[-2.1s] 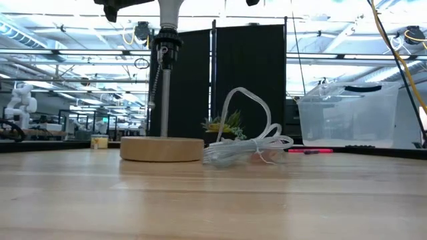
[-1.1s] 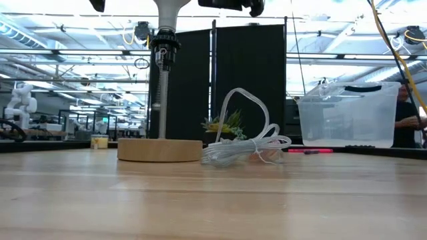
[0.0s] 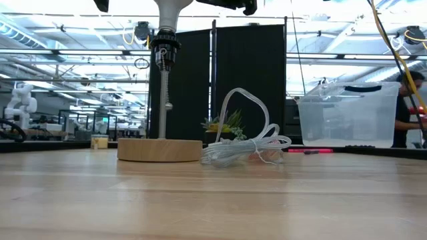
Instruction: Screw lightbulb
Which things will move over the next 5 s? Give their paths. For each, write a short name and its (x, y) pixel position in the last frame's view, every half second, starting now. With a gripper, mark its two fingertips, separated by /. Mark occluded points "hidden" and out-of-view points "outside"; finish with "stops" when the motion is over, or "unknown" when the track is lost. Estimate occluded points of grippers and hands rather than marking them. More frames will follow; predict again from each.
robot's left gripper: outside outside (144, 13)/(144, 13) outside outside (147, 2)/(147, 2) (147, 22)/(147, 22) outside outside outside (144, 9)/(144, 9)
robot's right gripper: outside outside outside outside outside outside outside (202, 9)/(202, 9) (195, 0)/(195, 0) outside outside

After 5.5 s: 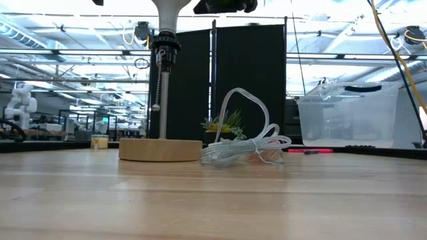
robot's left gripper: outside outside outside (145, 6)/(145, 6) outside outside outside (140, 9)/(140, 9) (140, 8)/(140, 8) outside outside
robot's right gripper: (196, 12)/(196, 12) (193, 3)/(193, 3) outside outside (186, 4)/(186, 4) (189, 14)/(189, 14) (188, 5)/(188, 5) outside outside (194, 13)/(194, 13) (189, 13)/(189, 13)

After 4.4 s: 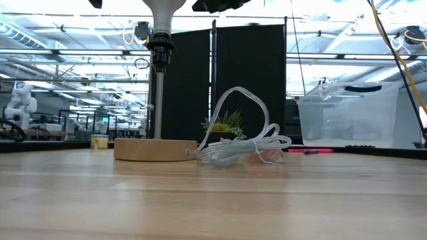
robot's left gripper: outside outside (145, 9)/(145, 9) (144, 23)/(144, 23) outside outside (144, 3)/(144, 3) (147, 19)/(147, 19) outside outside outside
robot's right gripper: (194, 10)/(194, 10) (189, 15)/(189, 15) (189, 3)/(189, 3) (189, 4)/(189, 4) (193, 15)/(193, 15) (188, 14)/(188, 14) (190, 1)/(190, 1) outside (193, 15)/(193, 15) (194, 13)/(194, 13) (193, 4)/(193, 4)

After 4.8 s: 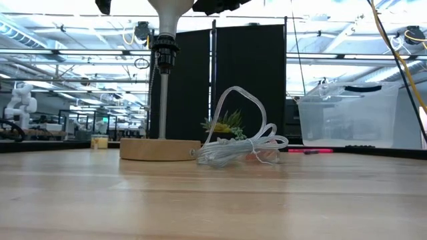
bundled clear power cord: (240, 136) (240, 136) (240, 136) (240, 136) (238, 136) (237, 136) (237, 136) (237, 136) (233, 136) stops
robot's left gripper: outside (146, 6)/(146, 6) (148, 20)/(148, 20) outside outside (148, 19)/(148, 19) outside outside outside (146, 15)/(146, 15) outside
robot's right gripper: (193, 7)/(193, 7) outside outside (196, 11)/(196, 11) (194, 10)/(194, 10) outside (187, 17)/(187, 17) (192, 16)/(192, 16) (191, 4)/(191, 4) outside (189, 12)/(189, 12)

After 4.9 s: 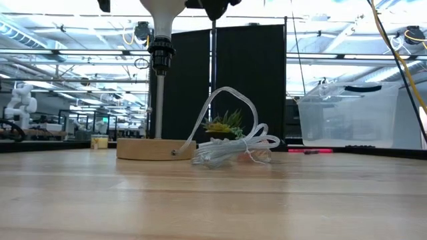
bundled clear power cord: (230, 136) (231, 136) (232, 135) (232, 135) (232, 135) (232, 135) (230, 136) (220, 136) (208, 135) (212, 135) (212, 135)
robot's left gripper: outside outside outside (151, 12)/(151, 12) (146, 15)/(146, 15) outside outside (143, 8)/(143, 8) outside outside outside
robot's right gripper: (188, 6)/(188, 6) (193, 15)/(193, 15) (190, 4)/(190, 4) outside (190, 1)/(190, 1) (192, 9)/(192, 9) (190, 6)/(190, 6) outside outside (180, 7)/(188, 5) (179, 9)/(187, 6)

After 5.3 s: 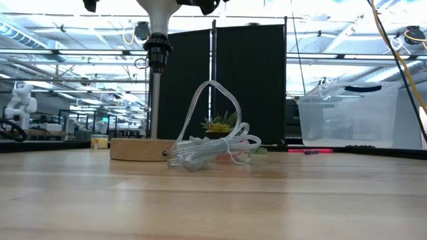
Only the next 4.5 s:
bundled clear power cord: (212, 135) (212, 135) (212, 135) (212, 135) (169, 136) (114, 138) (81, 139) (81, 138) (75, 138) (60, 139)
robot's left gripper: outside (145, 16)/(145, 16) outside outside (139, 10)/(139, 10) (141, 16)/(141, 16) outside outside (134, 0)/(134, 0) (137, 8)/(137, 8)
robot's right gripper: outside outside (182, 24)/(187, 20) (186, 15)/(186, 15) (184, 4)/(185, 4) outside (178, 16)/(178, 16) (183, 16)/(183, 16) (183, 9)/(183, 9) outside

